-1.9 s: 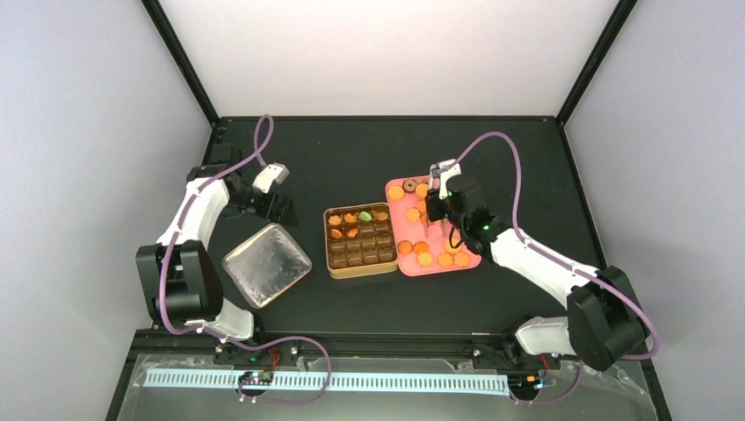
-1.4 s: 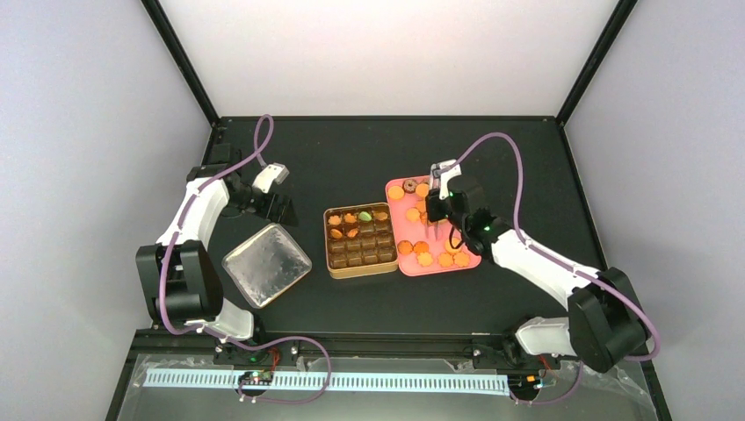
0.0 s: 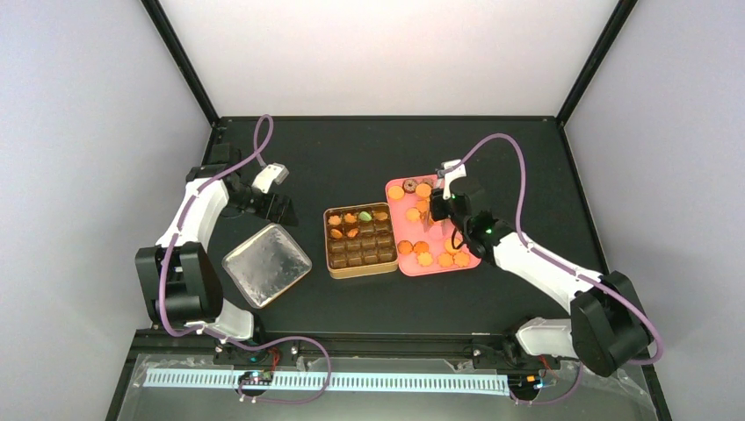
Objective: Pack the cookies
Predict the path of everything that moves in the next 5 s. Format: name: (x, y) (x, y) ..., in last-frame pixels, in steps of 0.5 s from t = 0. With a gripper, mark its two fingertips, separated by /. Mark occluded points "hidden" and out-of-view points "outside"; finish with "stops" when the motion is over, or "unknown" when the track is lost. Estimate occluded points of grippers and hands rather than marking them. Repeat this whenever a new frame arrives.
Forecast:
metal tongs with white handle: (438, 198) (441, 198) (442, 200) (440, 203) (436, 201) (422, 192) (372, 201) (366, 198) (362, 194) (330, 242) (295, 292)
pink round cookie: (435, 231) (435, 231) (435, 231) (435, 231) (434, 229) (417, 220) (374, 231) (370, 230) stops
right gripper: (431, 208)/(443, 209) (433, 208)/(447, 209) (434, 210)/(448, 211) (431, 212)/(447, 212) (428, 211)/(443, 211) (414, 202)/(429, 204) (365, 208)/(379, 208) (359, 204)/(374, 205) (354, 199)/(370, 200) (372, 204)/(388, 215) (391, 209)/(406, 232)

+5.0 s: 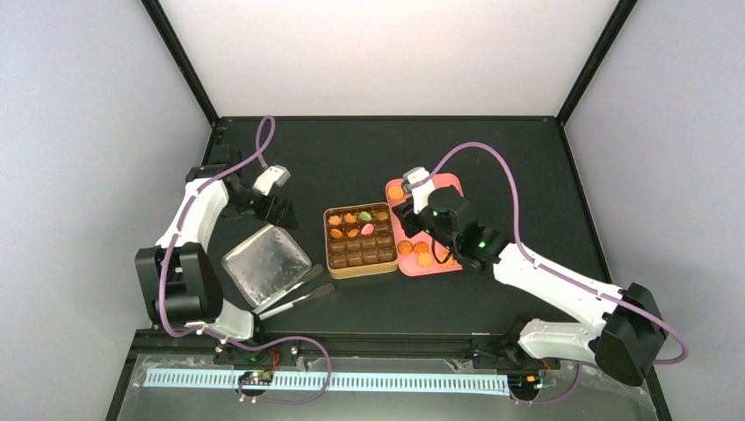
metal tongs with white handle: (293, 295) (293, 295) (293, 295) (293, 295) (292, 297) (290, 299) (289, 298) (293, 276) (301, 246) (337, 218) (374, 190)
left gripper: (289, 228)/(298, 226) (284, 271)/(294, 265) (290, 289)/(301, 280) (299, 288)/(311, 277) (301, 289)/(310, 279) (304, 289)/(310, 281) (307, 286)/(310, 279) (310, 263)/(314, 256) (315, 232)/(319, 226) (345, 197)/(347, 191) (374, 163)/(375, 156)
right gripper: (392, 209)/(407, 233) (393, 210)/(408, 233) (401, 211)/(414, 237) (413, 214)/(425, 243) (415, 213)/(427, 243) (417, 212)/(428, 242) (417, 211)/(428, 242) (414, 210)/(427, 241) (406, 209)/(424, 239) (389, 200)/(398, 224) (372, 191)/(371, 209)

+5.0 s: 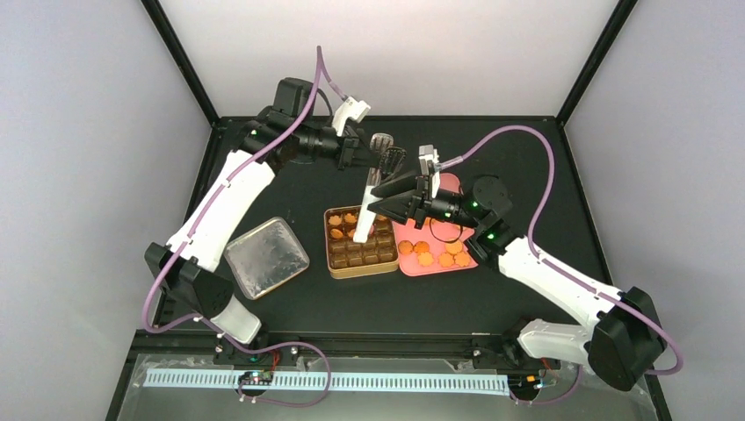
metal tongs with white handle: (376, 188) (377, 186) (377, 183) (378, 185) (378, 187) (376, 189) (370, 192) (364, 190) (363, 182) (364, 177) (364, 176)
left gripper: (376, 160)/(377, 153) (374, 158)/(375, 151) (374, 154)/(375, 147) (374, 155)/(375, 148) (372, 156)/(374, 149) (371, 157)/(372, 150) (369, 159)/(370, 152) (365, 157)/(366, 150) (363, 151)/(364, 144) (362, 146)/(364, 139) (363, 143)/(364, 136)
right gripper: (371, 191)/(369, 208) (376, 185)/(376, 201) (383, 182)/(384, 193) (381, 184)/(381, 194) (380, 187)/(380, 194) (378, 189)/(378, 197) (369, 195)/(368, 203) (367, 193)/(360, 207) (380, 183)/(372, 201) (385, 179)/(381, 196) (372, 182)/(371, 196)

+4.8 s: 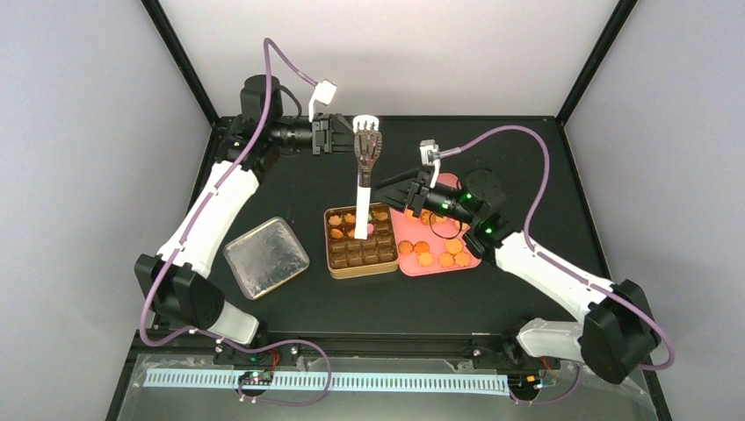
metal tongs with white handle: (364, 177) (363, 174) (363, 176) (380, 197) (377, 210) (375, 216) (369, 215) (362, 212) (359, 214) (367, 156) (374, 133)
left gripper: (363, 144)/(364, 137) (362, 142)/(363, 135) (361, 146)/(363, 135) (306, 195)/(322, 184) (325, 223)/(334, 205) (339, 221)/(348, 206) (342, 221)/(348, 209) (343, 221)/(348, 215) (345, 218)/(350, 213) (350, 160)/(355, 154) (349, 135)/(353, 128)
right gripper: (375, 184)/(372, 197) (368, 179)/(367, 195) (366, 184)/(366, 193) (385, 189)/(387, 204) (380, 205)/(376, 217) (375, 210)/(370, 222) (370, 209)/(366, 221) (367, 204)/(362, 217) (404, 168)/(417, 190) (406, 179)/(423, 202) (402, 193)/(420, 214)

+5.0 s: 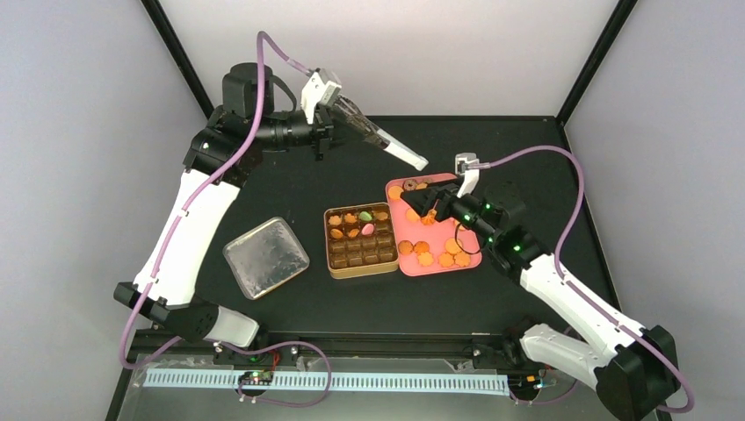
metal tongs with white handle: (375, 131) (373, 162) (372, 198) (373, 236) (370, 243) (371, 243) (372, 242) (375, 236) (380, 211) (383, 168) (401, 139)
left gripper: (349, 134)/(353, 127) (350, 165)/(353, 158) (349, 202)/(352, 196) (343, 249)/(345, 243) (342, 260)/(343, 252) (345, 260)/(346, 252) (347, 258)/(349, 251) (351, 248)/(354, 242) (361, 219)/(363, 213) (366, 176)/(368, 170) (373, 147)/(374, 141)
right gripper: (402, 194)/(420, 215) (397, 208)/(417, 225) (395, 220)/(415, 234) (397, 220)/(417, 234) (396, 214)/(414, 228) (398, 209)/(416, 224) (402, 209)/(421, 226) (406, 206)/(425, 224) (415, 201)/(436, 223) (420, 206)/(443, 228) (409, 174)/(433, 195)

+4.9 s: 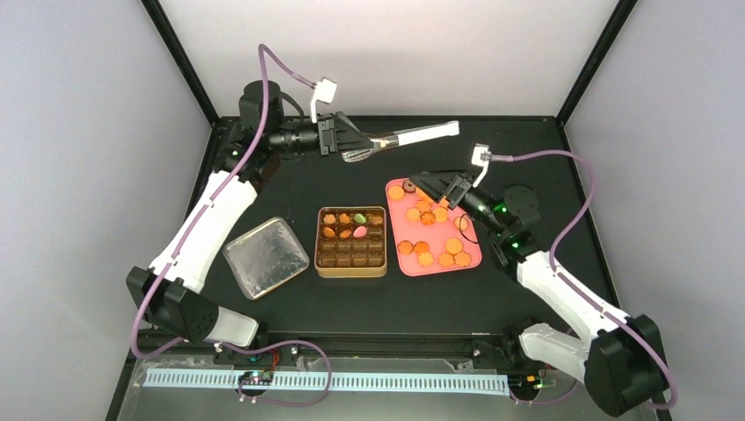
metal tongs with white handle: (400, 138) (404, 141) (404, 144) (404, 148) (417, 153) (431, 161) (445, 173) (458, 184) (462, 187) (462, 188) (447, 186)
left gripper: (372, 147)/(374, 141) (374, 148)/(375, 142) (375, 151)/(375, 144) (375, 156)/(375, 148) (362, 157)/(362, 150) (344, 176)/(346, 170) (324, 208)/(329, 203) (305, 240)/(313, 236) (313, 244)/(321, 239) (317, 244)/(324, 238) (291, 228)/(300, 223)
right gripper: (410, 178)/(434, 200) (404, 147)/(427, 166) (405, 141)/(418, 150) (406, 143)/(416, 150) (418, 147)/(427, 154) (431, 156)/(440, 164) (442, 168)/(451, 178) (454, 181)/(463, 191) (458, 184)/(468, 194) (458, 186)/(469, 196) (441, 184)/(454, 191)

